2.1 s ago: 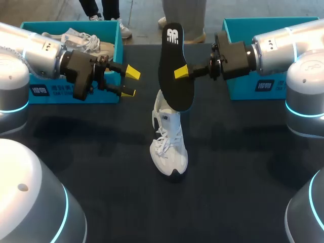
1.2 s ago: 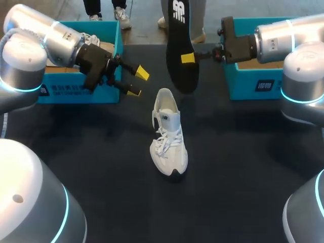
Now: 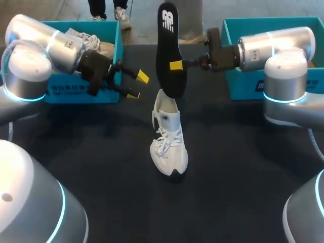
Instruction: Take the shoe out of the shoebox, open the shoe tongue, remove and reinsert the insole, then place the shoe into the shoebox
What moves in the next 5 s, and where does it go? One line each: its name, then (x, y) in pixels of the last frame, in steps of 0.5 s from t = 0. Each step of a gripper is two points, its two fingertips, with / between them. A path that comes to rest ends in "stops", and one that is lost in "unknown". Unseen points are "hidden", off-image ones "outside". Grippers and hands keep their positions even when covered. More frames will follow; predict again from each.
black insole with white logo: (171, 52) (169, 60) (167, 65) (167, 69) (165, 71) (163, 74) (163, 76) (164, 79) (164, 83) (164, 87) (164, 91)
robot's left gripper: (147, 81)/(139, 95) (150, 83)/(142, 97) (154, 81)/(146, 95) (154, 77)/(145, 90) (156, 74)/(147, 88) (156, 77)/(147, 91) (153, 78)/(145, 92) stops
robot's right gripper: (170, 66)/(170, 66) (168, 73)/(168, 73) (166, 78)/(166, 77) (165, 80)/(165, 80) (165, 83)/(165, 82) (162, 84)/(162, 84) (162, 87)/(162, 87) (163, 90)/(163, 89) (163, 94)/(163, 94) (163, 101)/(163, 100) (164, 103)/(164, 103)

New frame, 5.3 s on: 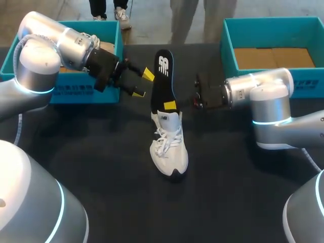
black insole with white logo: (165, 93) (165, 95) (165, 95) (166, 97) (166, 100) (167, 101) (167, 101) (168, 105) (168, 109) (168, 113) (168, 116)
robot's right gripper: (164, 107)/(164, 107) (165, 109)/(165, 109) (164, 105)/(164, 103) (161, 102)/(160, 101) (161, 107)/(161, 107) (161, 110)/(161, 109) (159, 101)/(159, 100) (159, 106)/(159, 106) (159, 109)/(159, 108) (161, 103)/(161, 102) (161, 110)/(161, 110)

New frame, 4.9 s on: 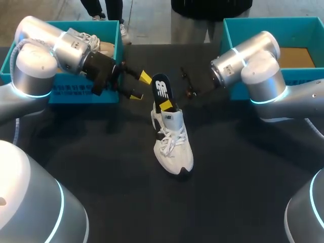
black insole with white logo: (168, 115) (169, 120) (169, 119) (169, 124) (170, 128) (170, 127) (170, 129) (170, 130) (172, 131) (171, 128) (171, 126)
robot's right gripper: (161, 108)/(161, 108) (162, 113)/(162, 112) (161, 102)/(161, 101) (162, 108)/(162, 108) (161, 110)/(161, 109) (162, 103)/(162, 102) (161, 103)/(161, 103) (163, 111)/(163, 111) (161, 110)/(163, 110) (161, 107)/(162, 107) (161, 107)/(162, 107)

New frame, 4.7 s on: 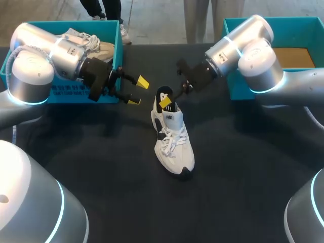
robot's right gripper: (161, 106)/(161, 106) (161, 105)/(161, 106) (159, 103)/(160, 104) (161, 107)/(162, 108) (162, 110)/(162, 110) (162, 107)/(162, 107) (162, 115)/(162, 115) (161, 114)/(162, 115) (159, 111)/(162, 112) (161, 106)/(164, 106) (162, 105)/(163, 105)

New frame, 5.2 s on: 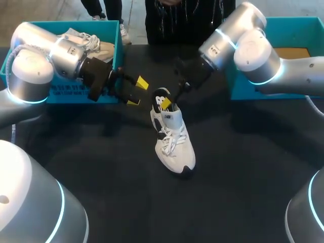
black insole with white logo: (170, 129) (171, 131) (172, 133) stops
robot's left gripper: (147, 87)/(139, 101) (147, 88)/(139, 102) (147, 88)/(139, 102) (147, 88)/(139, 102) (147, 89)/(139, 102) (147, 89)/(139, 103) (147, 89)/(139, 103) (147, 87)/(139, 101) (137, 78)/(128, 91) (114, 61)/(104, 74) (99, 53)/(89, 65)
robot's right gripper: (163, 108)/(163, 108) (165, 115)/(165, 115) (161, 109)/(164, 108) (163, 103)/(166, 103) (163, 103)/(163, 103) (162, 106)/(163, 106) (160, 99)/(163, 98) (160, 89)/(163, 88) (165, 93)/(165, 93) (167, 94)/(167, 94) (166, 96)/(166, 96)

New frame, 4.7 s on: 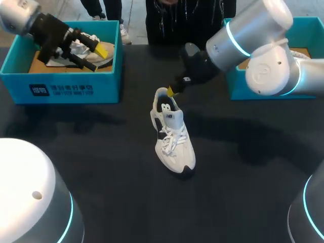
robot's left gripper: (105, 56)/(95, 68) (100, 51)/(89, 64) (96, 47)/(85, 60) stops
robot's right gripper: (168, 95)/(168, 95) (165, 97)/(165, 97) (168, 106)/(168, 106) (169, 114)/(169, 114) (173, 120)/(173, 120) (172, 123)/(172, 123) (174, 112)/(174, 112) (170, 118)/(170, 118) (169, 109)/(169, 109) (169, 111)/(169, 111) (168, 112)/(168, 112)

